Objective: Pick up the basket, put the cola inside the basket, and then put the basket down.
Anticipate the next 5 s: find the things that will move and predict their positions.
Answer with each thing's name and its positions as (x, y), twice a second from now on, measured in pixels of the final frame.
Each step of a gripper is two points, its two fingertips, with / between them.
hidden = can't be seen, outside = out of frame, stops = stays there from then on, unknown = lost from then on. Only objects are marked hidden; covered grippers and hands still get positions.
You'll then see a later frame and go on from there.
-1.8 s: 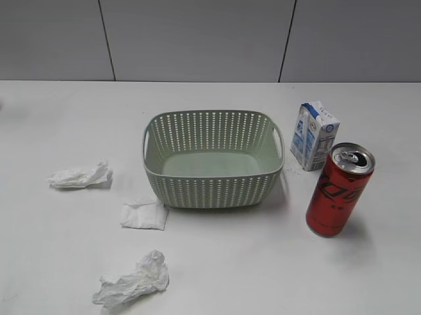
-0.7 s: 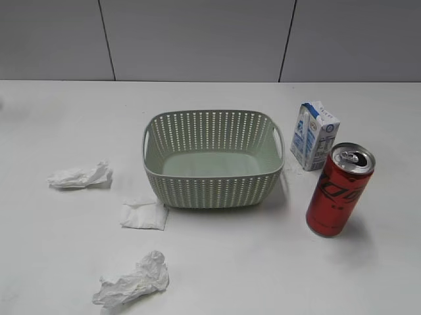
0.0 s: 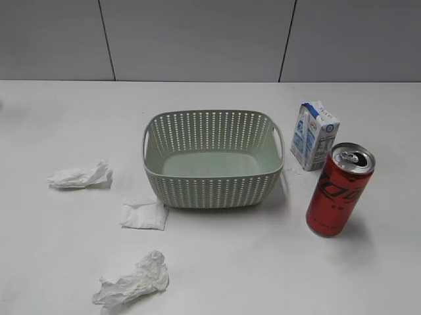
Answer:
green plastic basket: (213, 159) (213, 159) (213, 159) (213, 159) (213, 159) (213, 159) (213, 159) (214, 142) (204, 148) (200, 157) (202, 157)
robot's left gripper: outside outside outside (50, 68)/(92, 70) (125, 138)/(161, 140) (138, 154)/(170, 154) (140, 166)/(164, 166) (153, 154)/(154, 154) (143, 138)/(143, 138) (143, 160)/(143, 160) (144, 159)/(144, 159)
robot's right gripper: outside outside outside outside outside outside outside outside outside outside (330, 139)/(380, 137)

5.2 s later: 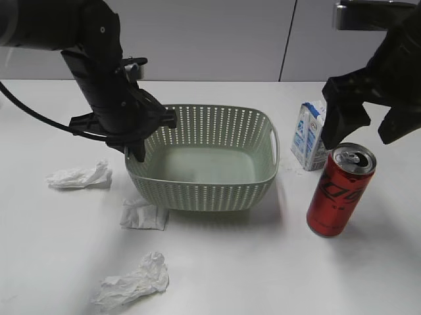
green plastic basket: (202, 157) (202, 157) (202, 157) (202, 158) (202, 157) (203, 155) (203, 154) (203, 155) (209, 149) (217, 141) (214, 145)
red cola can: (340, 190) (340, 190) (340, 190) (342, 186) (346, 148) (310, 51) (251, 120) (236, 149) (245, 148) (255, 142) (251, 139)
robot's left gripper: (143, 159)/(144, 159) (143, 159)/(144, 159) (143, 159)/(143, 159) (143, 159)/(143, 159) (144, 159)/(144, 159) (145, 157)/(145, 157) (145, 156)/(145, 156) (145, 156)/(145, 156) (149, 157)/(149, 157) (159, 146)/(159, 146) (158, 151)/(160, 151)
robot's right gripper: (330, 143)/(380, 139) (330, 150)/(380, 146) (324, 163)/(372, 160) (327, 186)/(364, 183) (338, 144)/(375, 138) (287, 26)/(324, 24) (225, 121)/(254, 110) (216, 124)/(250, 108) (236, 60)/(274, 46) (407, 14)/outside outside

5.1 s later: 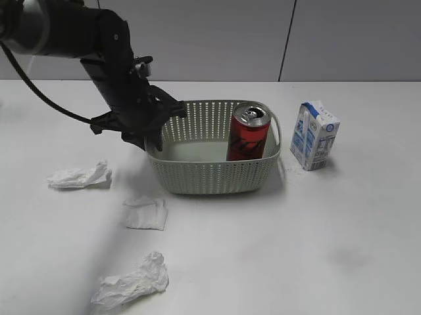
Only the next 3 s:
robot's left gripper: (154, 150)/(164, 149) (116, 129)/(157, 124) (7, 79)/(52, 77) outside outside outside outside

